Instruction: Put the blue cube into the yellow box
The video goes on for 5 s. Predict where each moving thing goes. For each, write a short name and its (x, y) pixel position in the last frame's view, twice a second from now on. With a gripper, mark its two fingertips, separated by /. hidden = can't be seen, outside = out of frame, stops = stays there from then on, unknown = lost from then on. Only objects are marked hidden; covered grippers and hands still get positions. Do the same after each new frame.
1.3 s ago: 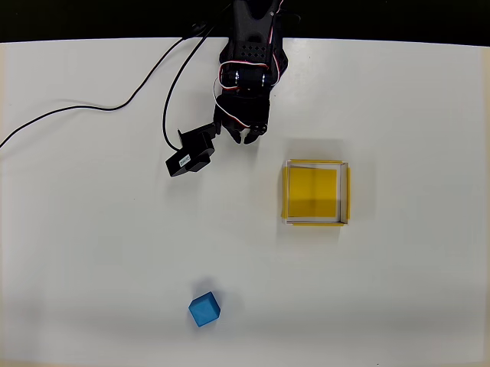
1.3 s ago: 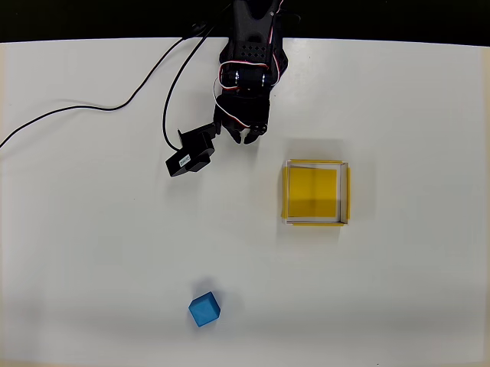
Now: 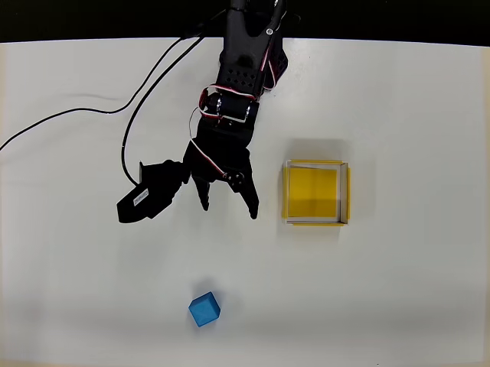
blue cube: (204, 309) (204, 309) (204, 309) (204, 309) (204, 309) (204, 309) (203, 309) (201, 311) (207, 304) (236, 275) (278, 235)
gripper: (209, 211)/(248, 221) (180, 267)/(236, 284) (169, 296)/(224, 314) (168, 303)/(220, 320) (175, 308)/(226, 322) (189, 316)/(227, 324) (191, 315)/(211, 318) (190, 315)/(210, 318) (187, 316)/(209, 319) (235, 279)/(259, 280) (310, 209)/(333, 206)

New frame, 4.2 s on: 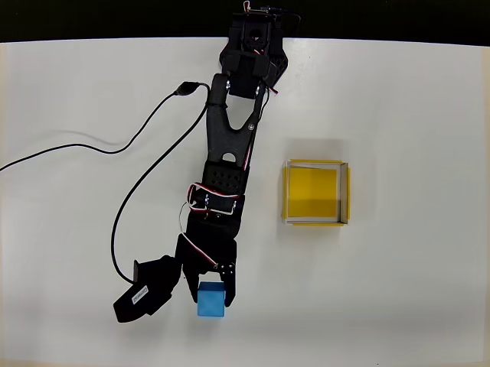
blue cube: (211, 299) (253, 259) (294, 220) (319, 196) (317, 201) (316, 201) (309, 182) stops
gripper: (198, 306)/(220, 309) (276, 251)/(300, 250) (310, 195)/(332, 193) (308, 192)/(330, 190) (306, 197)/(327, 195) (303, 203)/(332, 203) (302, 212)/(319, 211) (274, 177)/(274, 177) (261, 156)/(261, 156) (247, 145)/(247, 145) (241, 142)/(241, 142)

